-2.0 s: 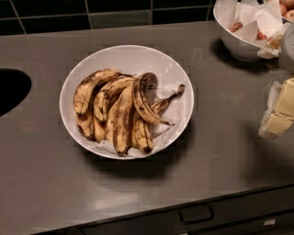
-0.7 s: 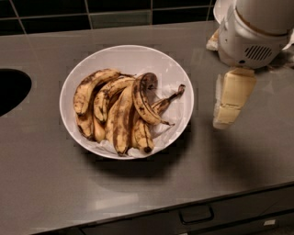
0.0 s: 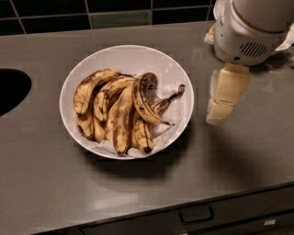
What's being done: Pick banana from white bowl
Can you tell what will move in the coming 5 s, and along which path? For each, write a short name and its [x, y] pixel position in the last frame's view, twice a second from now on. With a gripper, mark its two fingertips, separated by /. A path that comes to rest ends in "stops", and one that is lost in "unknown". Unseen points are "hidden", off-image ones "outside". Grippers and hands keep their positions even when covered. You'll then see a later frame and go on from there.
robot gripper: [213, 122]/[207, 41] [200, 113]/[205, 36] [186, 110]/[196, 35] [173, 110]/[184, 36] [160, 110]/[171, 38] [152, 112]/[164, 45] [148, 114]/[161, 49] [139, 114]/[159, 52] [130, 113]/[155, 54] [120, 112]/[152, 56] [117, 114]/[152, 61]

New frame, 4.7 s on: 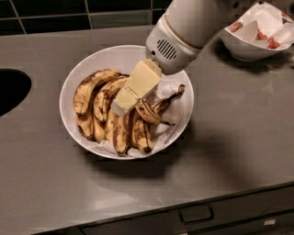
robot gripper: [117, 112]/[151, 57] [118, 115]/[152, 64] [118, 119]/[153, 70] [121, 119]/[156, 77] [124, 117]/[157, 81] [128, 117]/[160, 87] [132, 116]/[163, 89] [134, 115]/[165, 90] [134, 113]/[166, 91] [129, 112]/[161, 90] [130, 110]/[158, 91]

